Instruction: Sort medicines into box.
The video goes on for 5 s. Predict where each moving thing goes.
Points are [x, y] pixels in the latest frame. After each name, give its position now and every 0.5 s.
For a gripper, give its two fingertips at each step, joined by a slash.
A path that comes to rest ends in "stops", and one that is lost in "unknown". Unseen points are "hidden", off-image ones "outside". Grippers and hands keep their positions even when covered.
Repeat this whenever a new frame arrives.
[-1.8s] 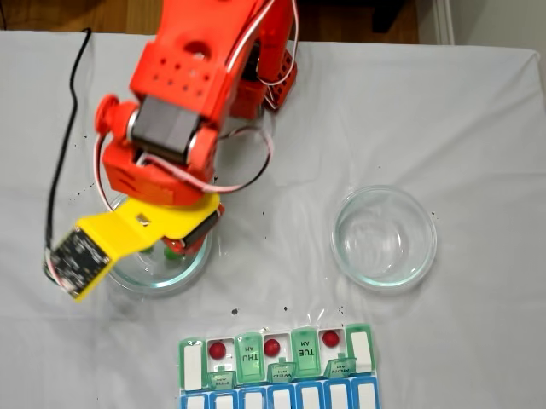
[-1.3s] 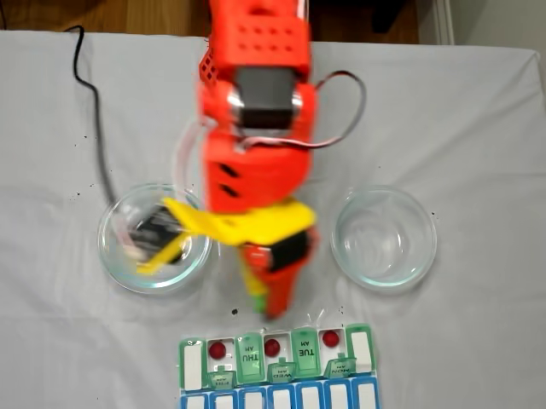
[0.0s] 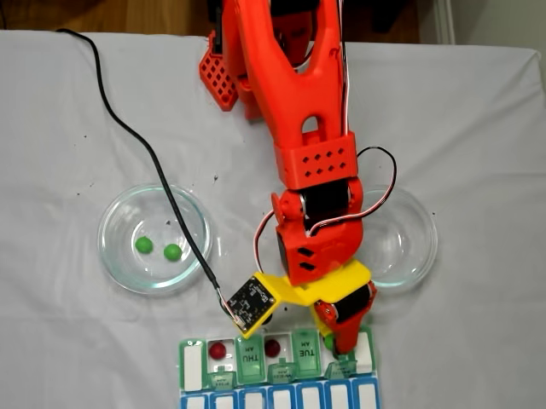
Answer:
gripper: [334, 344]/[340, 350] [336, 350]/[357, 371] [312, 327]/[313, 329] [220, 267]/[220, 267] [149, 237]/[149, 237] [153, 230]/[153, 253] [164, 236]/[164, 265] [167, 236]/[168, 265] [170, 239]/[170, 264] [173, 243]/[173, 268] [172, 244]/[173, 265]

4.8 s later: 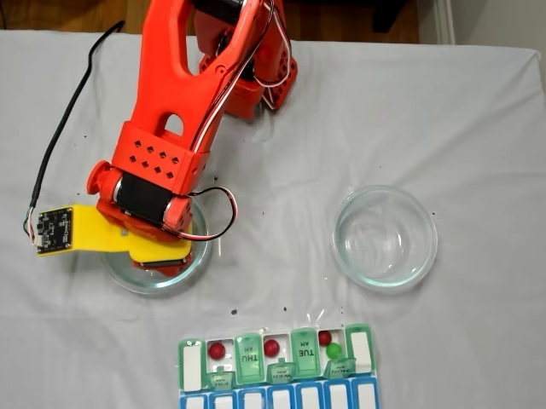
gripper: [173, 243]/[173, 268] [172, 246]/[172, 266] [171, 247]/[172, 257] [170, 246]/[170, 256] [150, 278]/[147, 289] [245, 339]/[246, 350] [269, 342]/[273, 351] [268, 345]/[271, 354] [273, 342]/[276, 351] [274, 347]/[277, 356] [266, 351]/[270, 361]

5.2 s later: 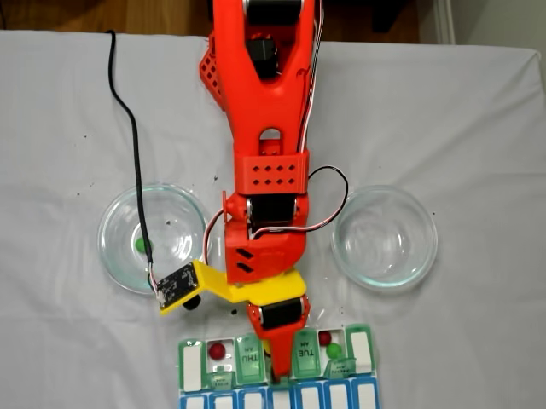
green WED lid: [282, 384] [282, 376] stops
gripper: [266, 349]/[273, 368] [266, 341]/[274, 362] [228, 303]/[228, 303] [157, 248]/[157, 248] [135, 232]/[135, 232] [131, 228]/[134, 255] [139, 226]/[139, 254] [137, 231]/[136, 259] [136, 236]/[136, 261] [142, 237]/[143, 261] [144, 244]/[144, 263]

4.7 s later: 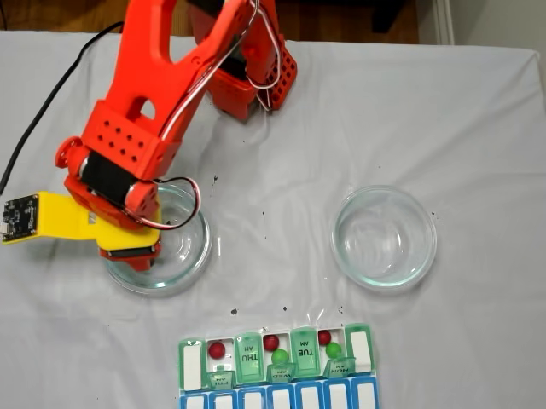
gripper: [143, 238]/[143, 261] [148, 242]/[148, 251] [158, 237]/[158, 246] [193, 297]/[194, 306] [212, 325]/[213, 334] [205, 341]/[206, 350] [214, 355]/[214, 363] [219, 360]/[220, 368] [220, 359]/[222, 393] [214, 347]/[214, 347] [325, 346]/[325, 346]

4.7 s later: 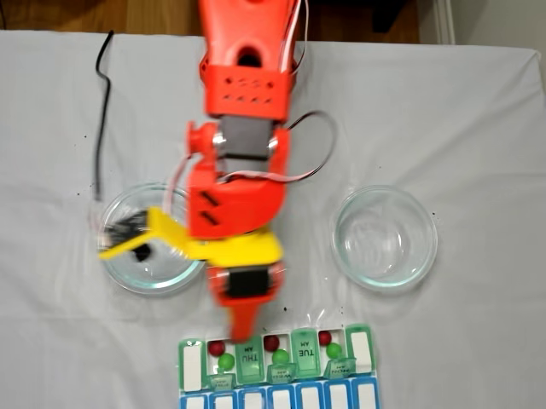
green MON lid: [340, 368] [339, 366] [339, 364] [338, 360] [336, 352] stops
gripper: [229, 342]/[229, 342] [356, 363]/[356, 363] [351, 393]/[351, 393] [333, 357]/[333, 357] [342, 344]/[342, 344] [331, 331]/[331, 331] [326, 324]/[327, 324] [309, 374]/[309, 374] [273, 372]/[273, 372] [267, 376]/[267, 376] [268, 393]/[268, 393]

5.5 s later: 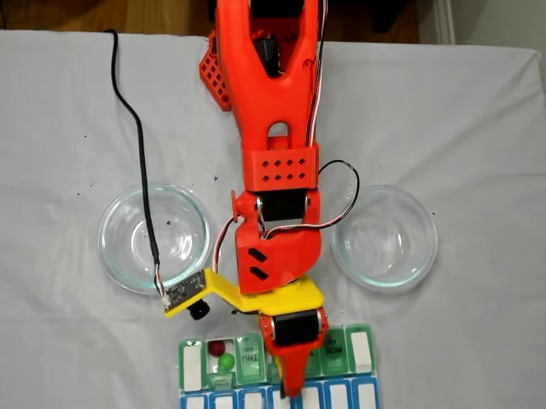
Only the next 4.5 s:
green WED lid: [282, 371] [280, 362] [278, 356] stops
green FRI lid: [221, 380] [221, 380] [221, 380] [221, 380] [221, 380] [221, 380] [221, 380] [221, 376] [221, 372] [221, 368]
gripper: [292, 396]/[292, 396] [287, 381]/[287, 381] [281, 349]/[281, 349] [275, 344]/[275, 344] [273, 330]/[273, 330] [280, 318]/[280, 318] [271, 354]/[271, 354] [210, 370]/[210, 370] [210, 405]/[210, 405] [222, 383]/[222, 383]

